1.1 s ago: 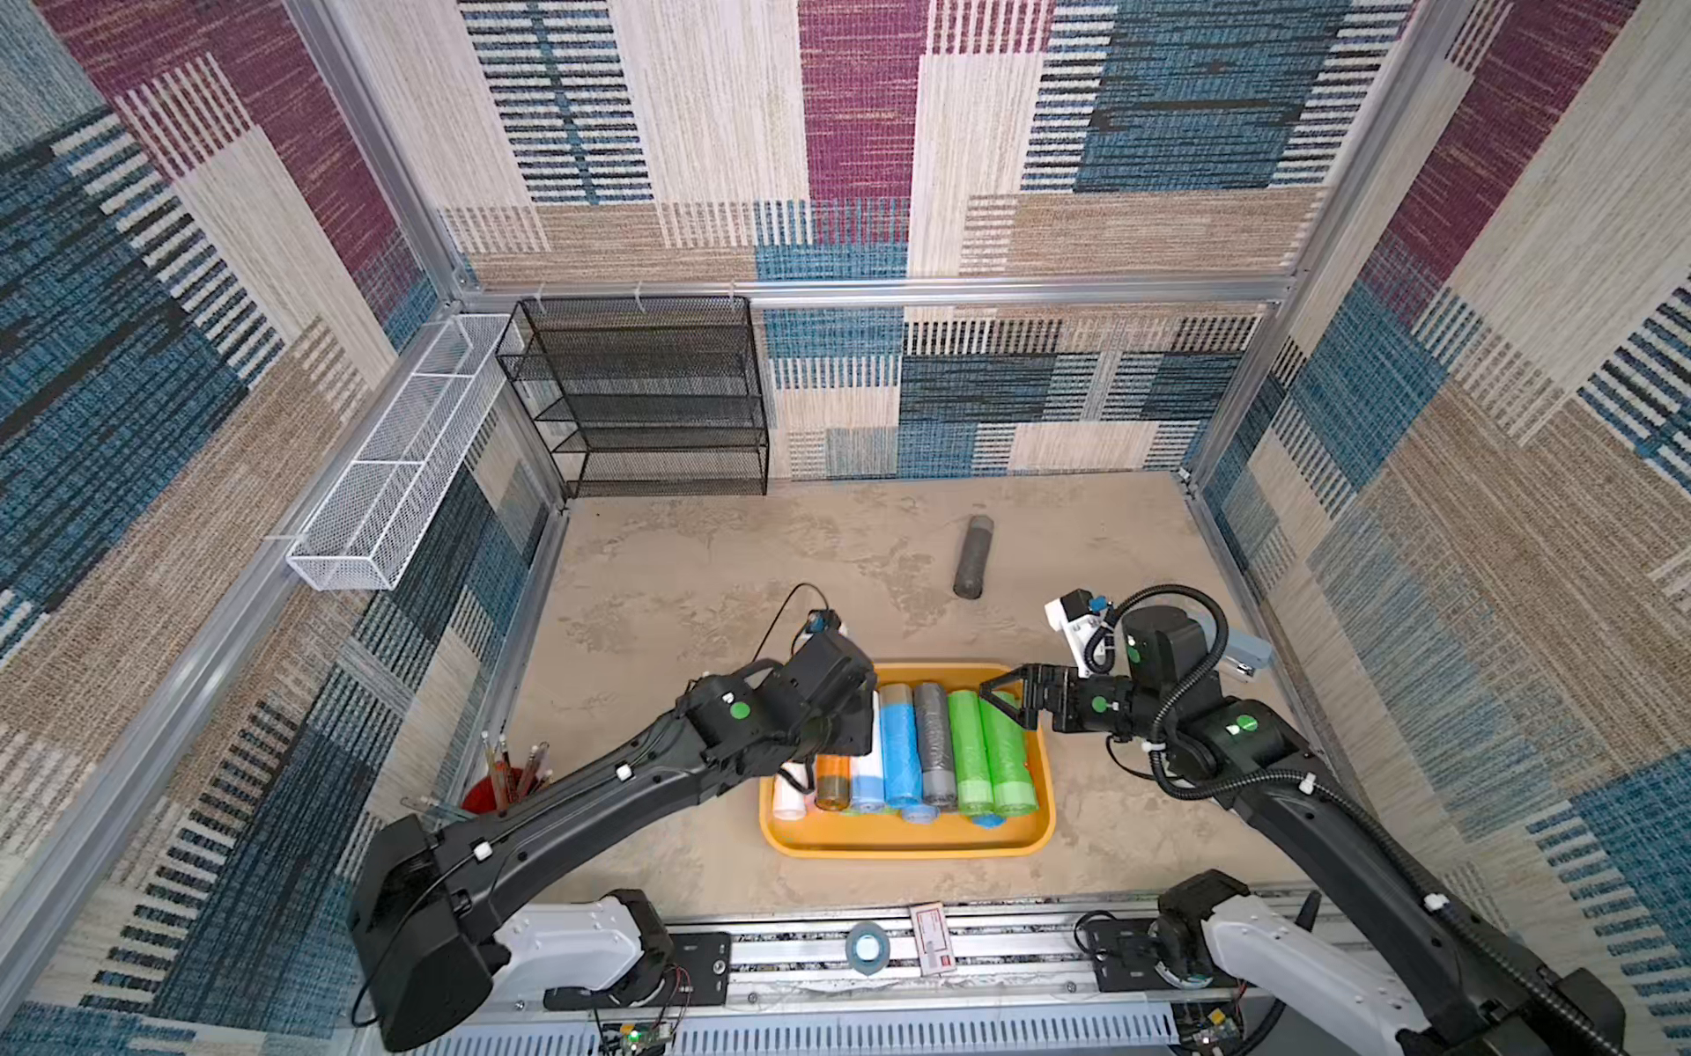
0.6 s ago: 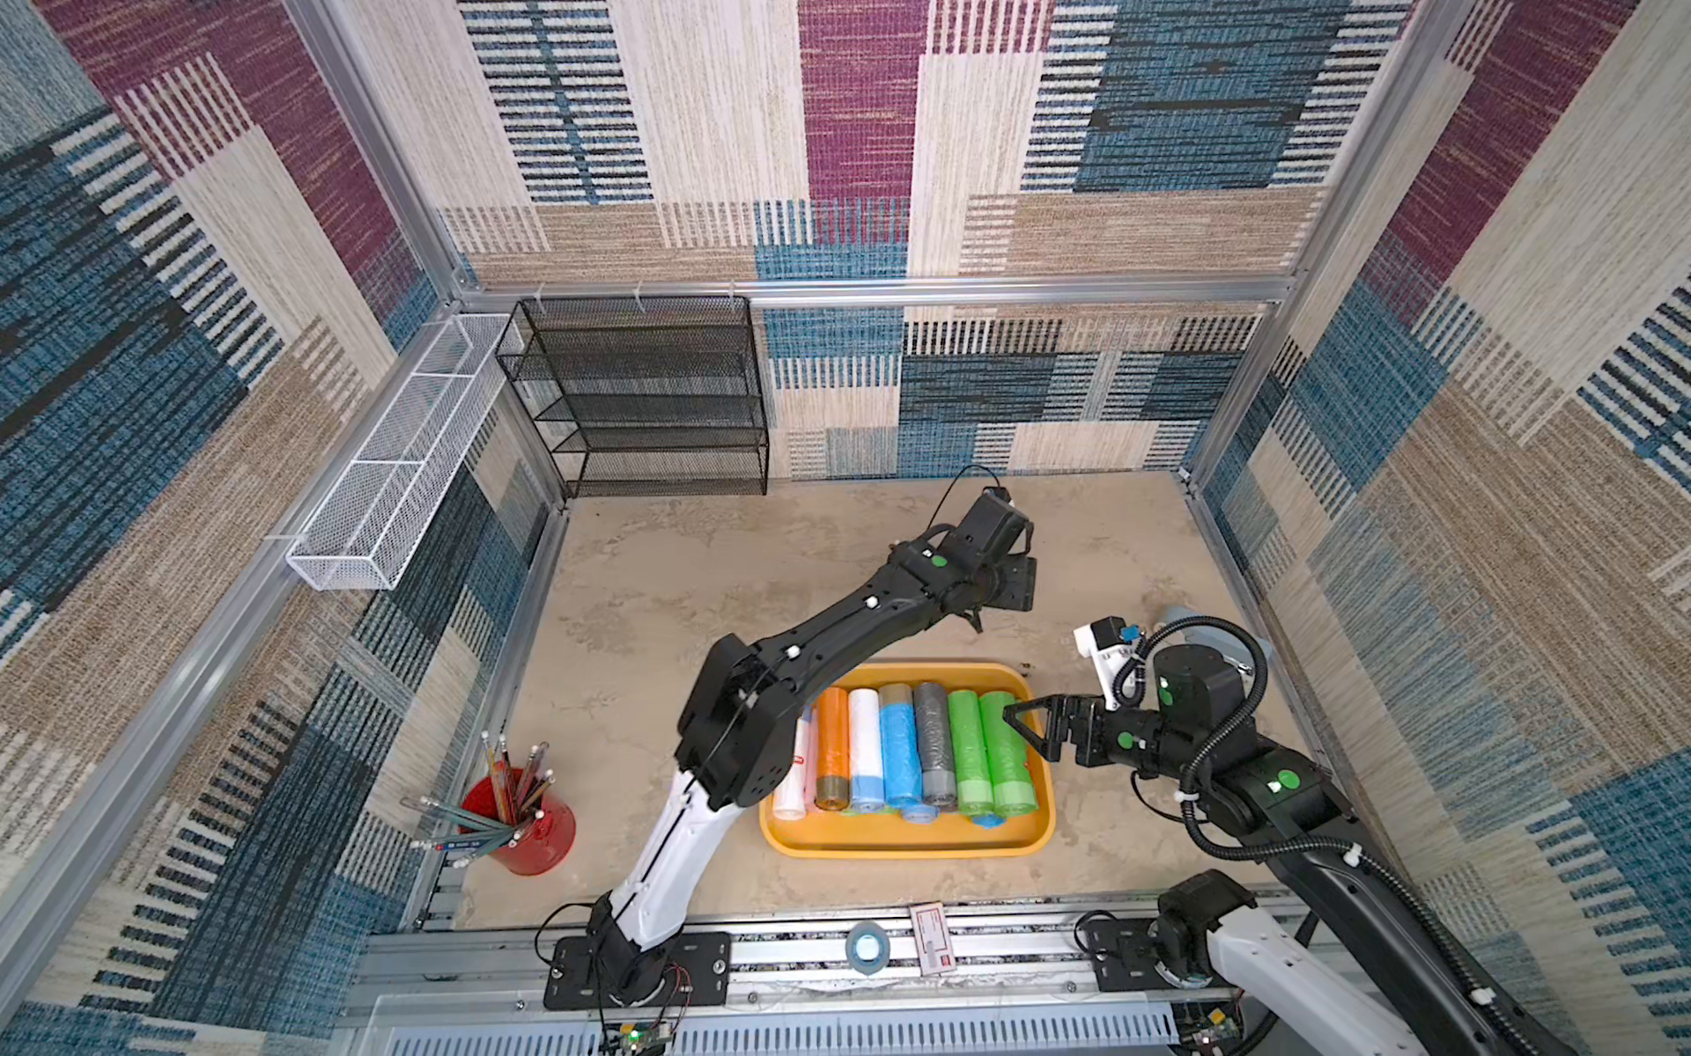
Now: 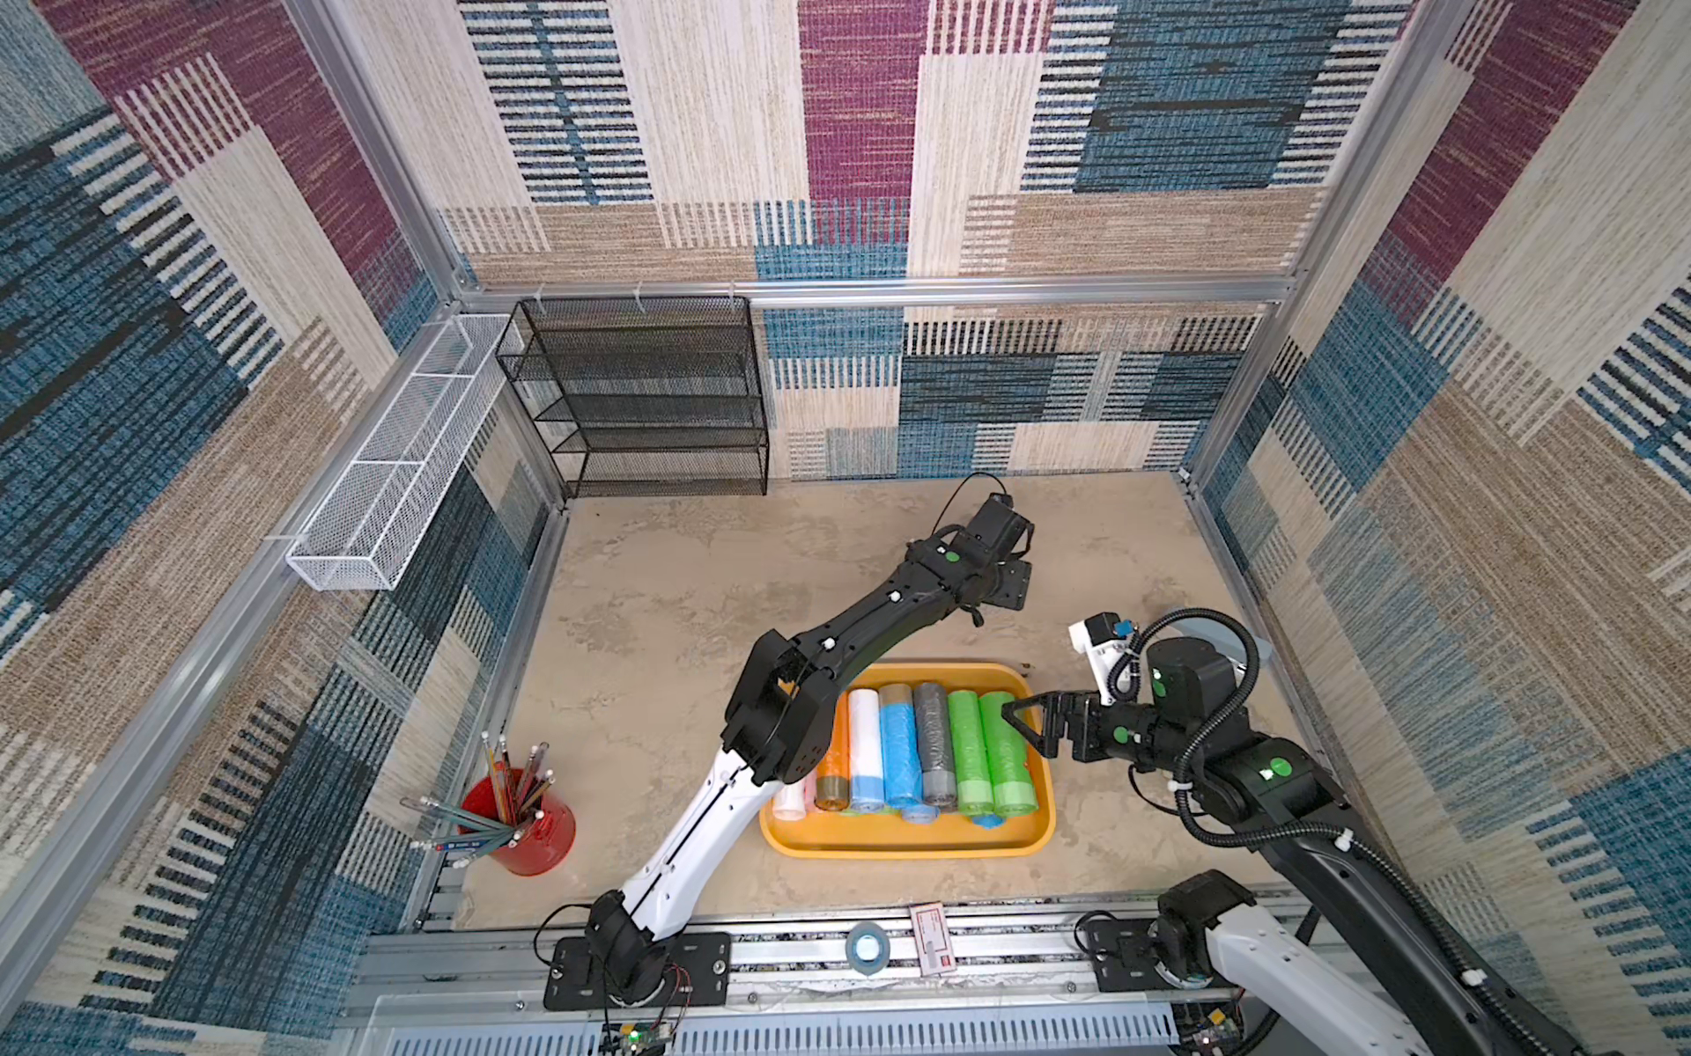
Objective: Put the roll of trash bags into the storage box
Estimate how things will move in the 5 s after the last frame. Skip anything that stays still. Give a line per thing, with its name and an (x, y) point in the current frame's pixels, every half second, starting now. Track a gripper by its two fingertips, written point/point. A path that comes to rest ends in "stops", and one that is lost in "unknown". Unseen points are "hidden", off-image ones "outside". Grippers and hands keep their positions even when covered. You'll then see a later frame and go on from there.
dark grey trash bag roll: hidden hidden hidden hidden hidden hidden (918, 571) (835, 653) (773, 723) (790, 745) (790, 755)
robot's left gripper: (979, 574)/(1023, 583) (966, 597)/(1010, 603) (952, 587)/(996, 592) (952, 575)/(993, 576) (955, 561)/(985, 559) (958, 577)/(975, 578) (892, 564)/(912, 565) (773, 702)/(795, 698) (764, 747)/(786, 741) (775, 771)/(797, 768) (776, 780)/(798, 776)
robot's right gripper: (1004, 710)/(1052, 706) (1024, 695)/(1080, 702) (1028, 681)/(1082, 695) (1025, 659)/(1075, 672) (1025, 652)/(1075, 661) (1028, 663)/(1077, 670) (1020, 693)/(1059, 698) (1010, 701)/(1044, 705) (985, 702)/(1016, 701) (962, 718)/(991, 711) (954, 710)/(984, 705)

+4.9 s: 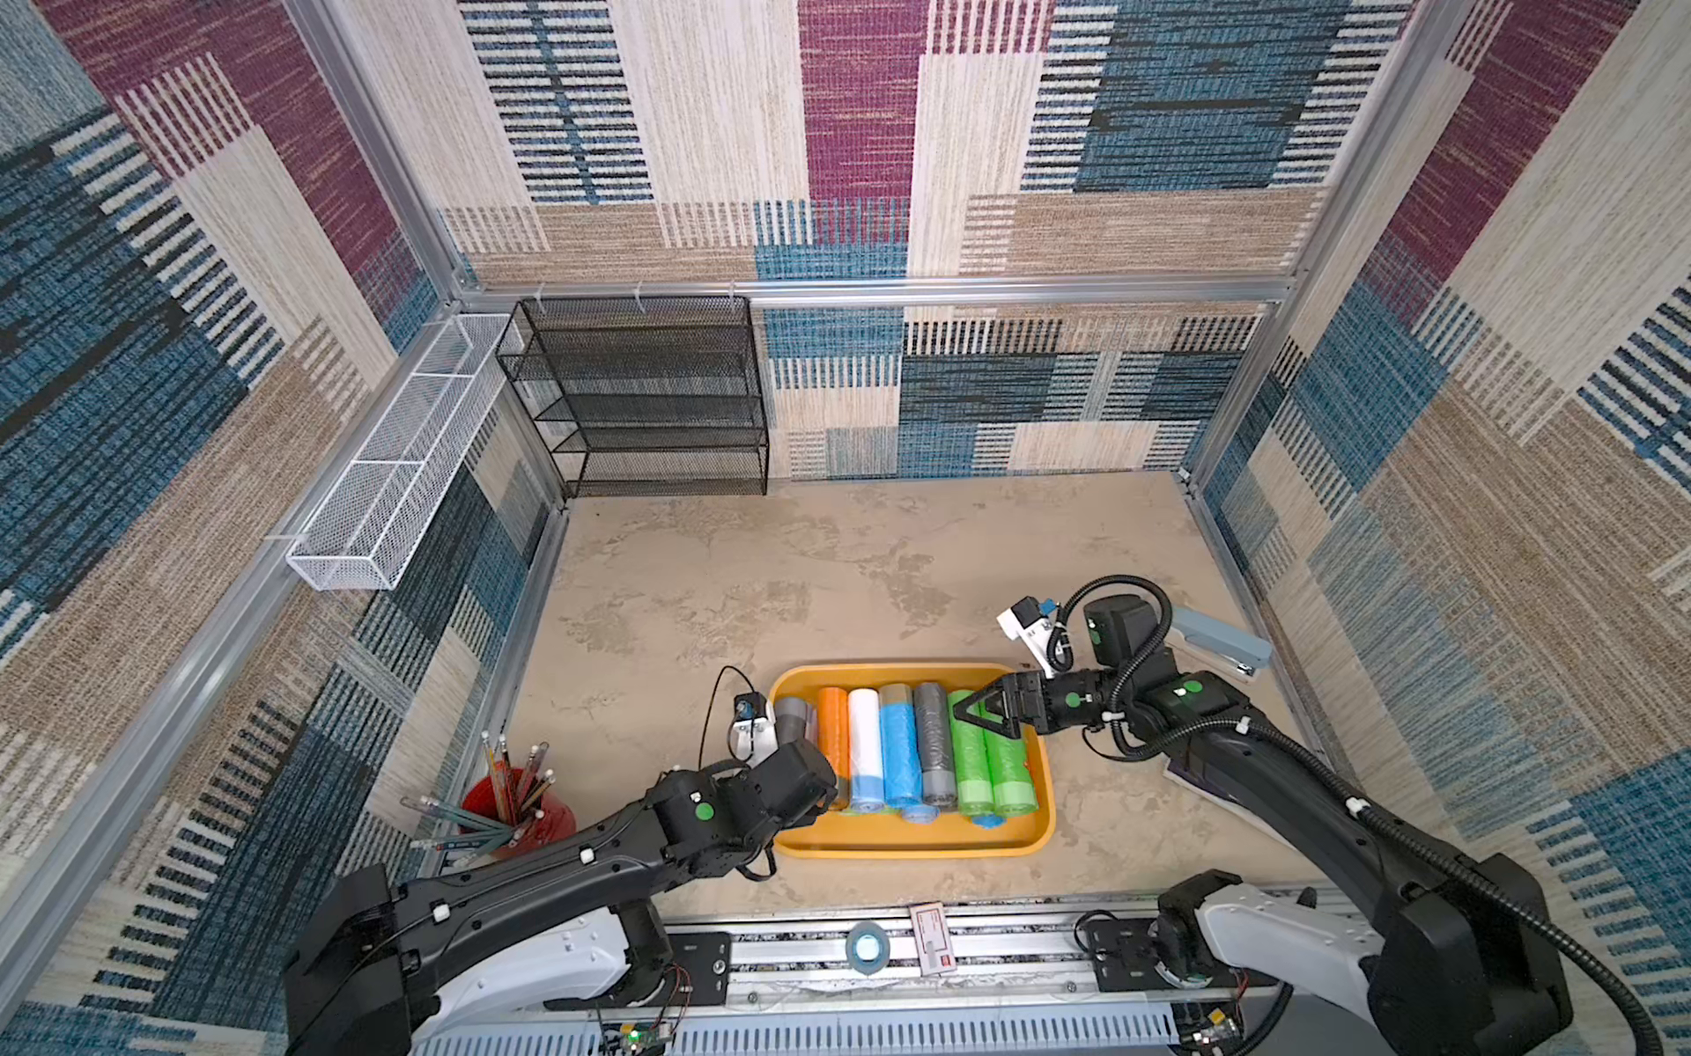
robot's left gripper: (775, 780)/(797, 776) (777, 781)/(798, 777) (777, 780)/(798, 776) (784, 774)/(807, 770) (788, 775)/(826, 773) (794, 773)/(835, 773) (794, 763)/(838, 763) (759, 699)/(814, 698) (656, 707)/(726, 687) (592, 726)/(662, 697) (624, 671)/(692, 662)
robot's right gripper: (955, 711)/(985, 706) (954, 713)/(984, 707) (953, 710)/(983, 705) (954, 708)/(986, 702) (945, 663)/(980, 662) (948, 664)/(984, 660) (943, 659)/(980, 656) (960, 646)/(999, 647) (1069, 598)/(1110, 626) (1118, 625)/(1182, 646) (1097, 610)/(1166, 616)

